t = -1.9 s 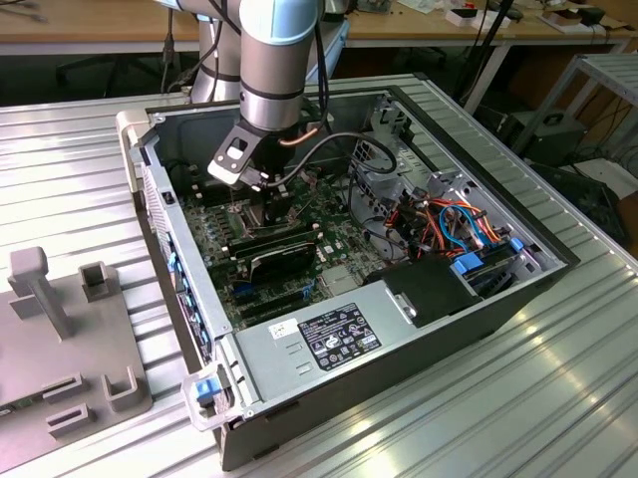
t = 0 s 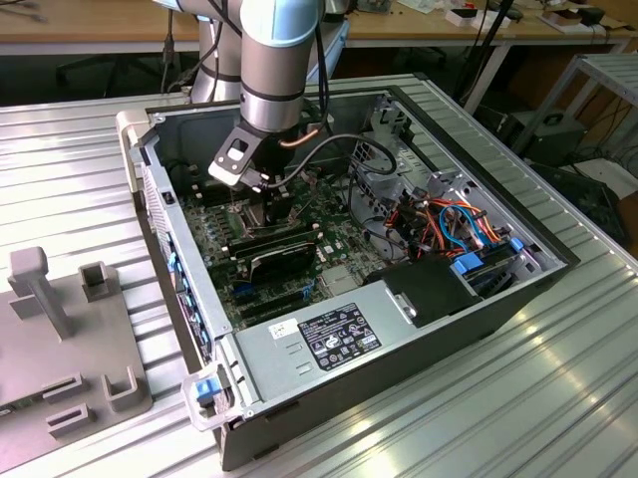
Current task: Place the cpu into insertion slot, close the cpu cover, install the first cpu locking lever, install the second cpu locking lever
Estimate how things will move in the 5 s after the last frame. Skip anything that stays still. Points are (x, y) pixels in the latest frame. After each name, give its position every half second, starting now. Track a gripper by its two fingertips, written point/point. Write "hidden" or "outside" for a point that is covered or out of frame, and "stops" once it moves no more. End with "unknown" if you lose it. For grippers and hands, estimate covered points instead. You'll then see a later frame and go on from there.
gripper: (271, 223)/(258, 201) (271, 221)/(258, 199) (271, 218)/(259, 196) (270, 215)/(260, 198) (266, 209)/(264, 206) (265, 207)/(265, 207) (265, 207)/(265, 207) (265, 207)/(265, 206) (265, 206)/(265, 206) (266, 199)/(266, 199) (266, 199)/(266, 199)

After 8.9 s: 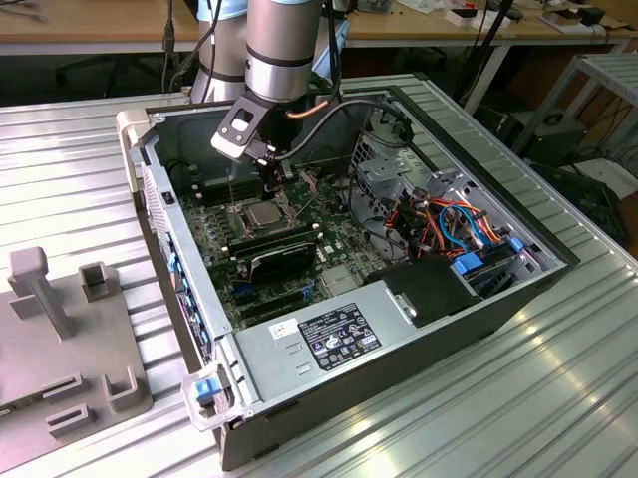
gripper: (268, 195)/(268, 195) (271, 194)/(271, 194) (274, 194)/(274, 193) (274, 192)/(274, 192) (275, 187)/(275, 187) (275, 187)/(275, 187) (282, 186)/(282, 186) (284, 184)/(284, 184) (293, 181)/(293, 180) (295, 177)/(295, 176) (299, 173)/(299, 173)

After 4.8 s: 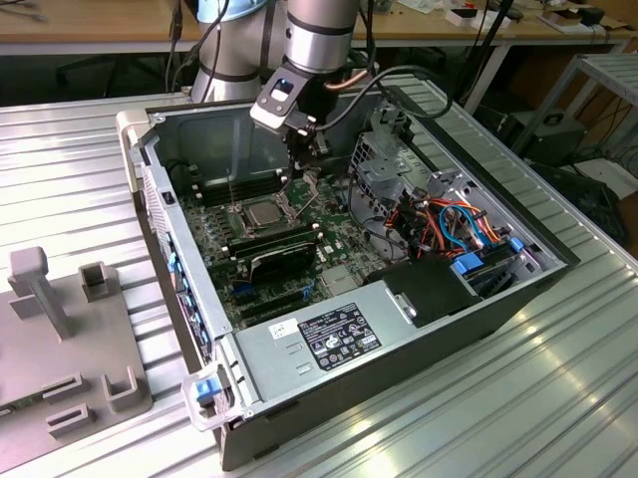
gripper: (297, 174)/(296, 174) (306, 171)/(306, 171) (313, 170)/(313, 169) (321, 168)/(320, 167) (326, 168)/(326, 167) (324, 173)/(324, 172) (322, 177)/(322, 177) (316, 179)/(316, 179) (310, 181)/(310, 180) (306, 181)/(306, 181) (302, 182)/(302, 182)

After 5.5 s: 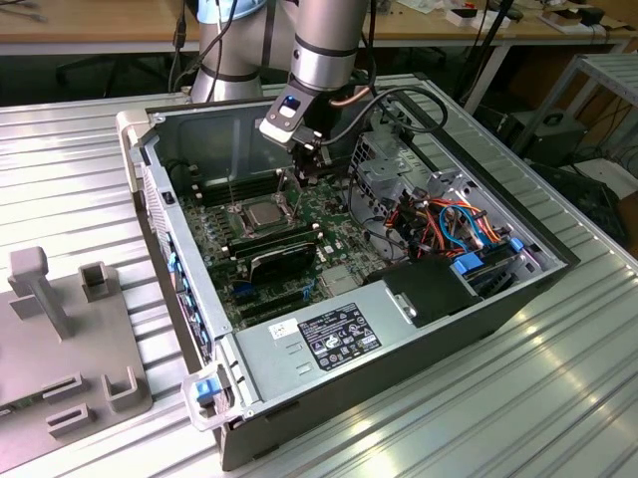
metal CPU socket cover: (289, 193) (288, 193) (286, 194) (279, 196) (271, 205) (264, 213) stops
gripper: (301, 182)/(301, 182) (301, 182)/(301, 182) (300, 183)/(300, 183) (296, 184)/(296, 183) (295, 184)/(294, 184) (294, 184)/(294, 184) (294, 184)/(293, 184) (293, 184)/(293, 184) (290, 185)/(290, 185) (286, 186)/(286, 186) (282, 187)/(282, 186)

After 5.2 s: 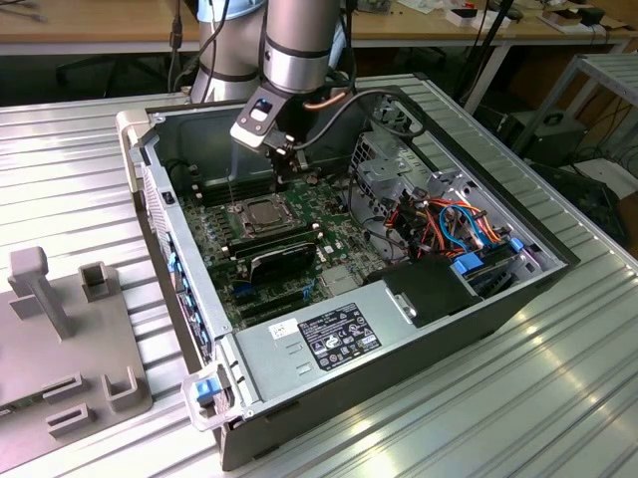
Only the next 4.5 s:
gripper: (281, 187)/(281, 187) (277, 188)/(277, 188) (274, 189)/(273, 188) (256, 198)/(256, 198) (256, 198)/(256, 198) (256, 200)/(256, 200) (255, 202)/(255, 201) (254, 206)/(254, 206) stops

